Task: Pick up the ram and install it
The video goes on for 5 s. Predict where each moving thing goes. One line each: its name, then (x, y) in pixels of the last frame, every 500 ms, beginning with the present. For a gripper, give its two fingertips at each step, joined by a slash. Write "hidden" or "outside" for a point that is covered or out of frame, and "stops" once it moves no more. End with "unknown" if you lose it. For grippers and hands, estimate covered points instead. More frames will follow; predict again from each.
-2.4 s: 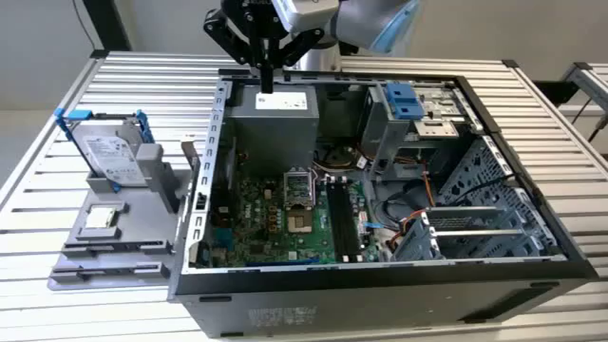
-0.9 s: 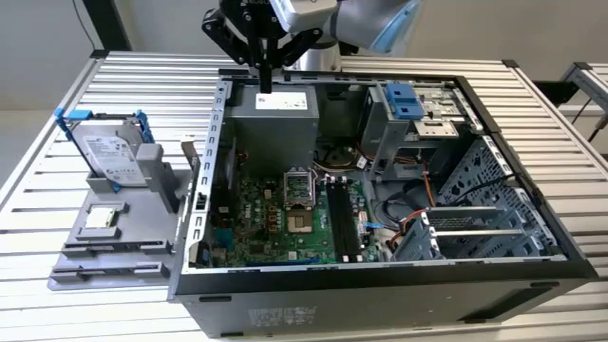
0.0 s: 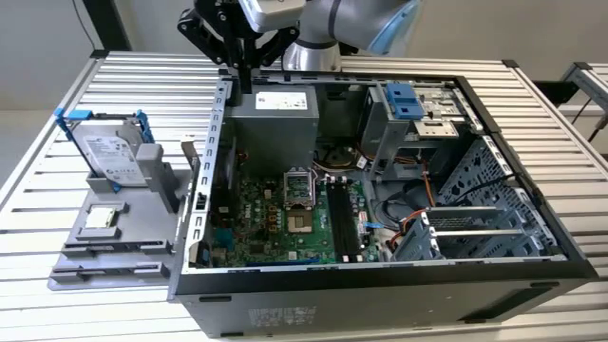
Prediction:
gripper: (244, 90)/(244, 90) (226, 91)/(226, 91) (207, 91)/(207, 91) (188, 93)/(188, 93) (169, 95)/(169, 95) (152, 96)/(152, 96) (142, 97)/(142, 97) (128, 98)/(128, 98) (106, 99)/(106, 99) (84, 100)/(84, 100) (72, 101)/(72, 101)

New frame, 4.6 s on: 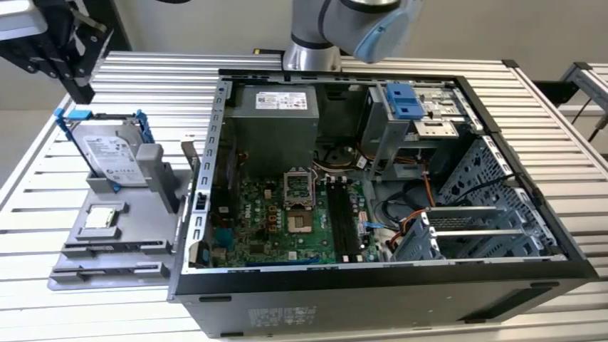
gripper: (80, 100)/(80, 100) (72, 101)/(72, 101) (71, 102)/(71, 102) (66, 111)/(66, 111) (60, 123)/(60, 123) (57, 128)/(57, 128) (53, 137)/(53, 137) (45, 152)/(45, 152) (35, 170)/(35, 170) (30, 179)/(30, 179) (26, 179)/(26, 179)

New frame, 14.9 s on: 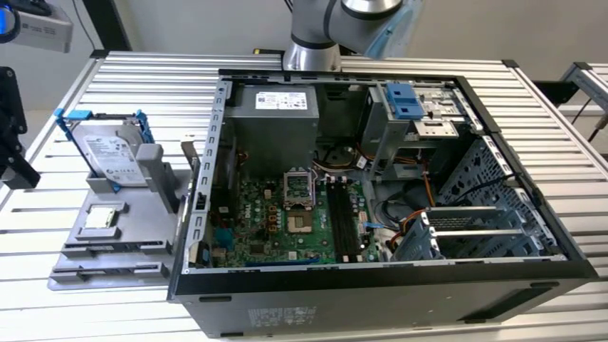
gripper: (17, 187)/(17, 187) (17, 188)/(17, 188) (19, 170)/(6, 201) (22, 145)/outside (22, 145)/outside (29, 148)/outside (36, 154)/(2, 228) (40, 158)/(7, 231) (41, 159)/(9, 233) (44, 162)/(13, 235) (46, 164)/(15, 236)

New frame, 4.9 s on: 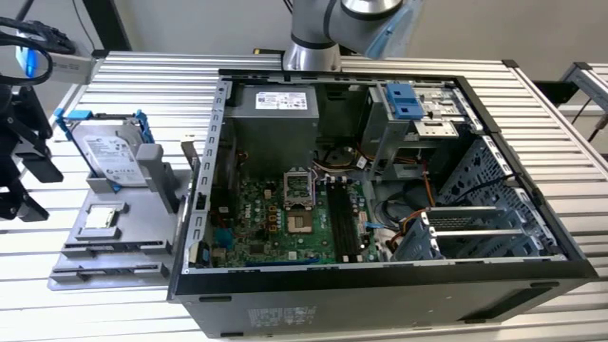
gripper: (45, 163)/(15, 236) (47, 165)/(17, 237) (49, 167)/(19, 239) (51, 169)/(22, 240) (55, 173)/(27, 244) (59, 178)/(33, 248) (60, 179)/(34, 249) (60, 180)/(34, 249) stops

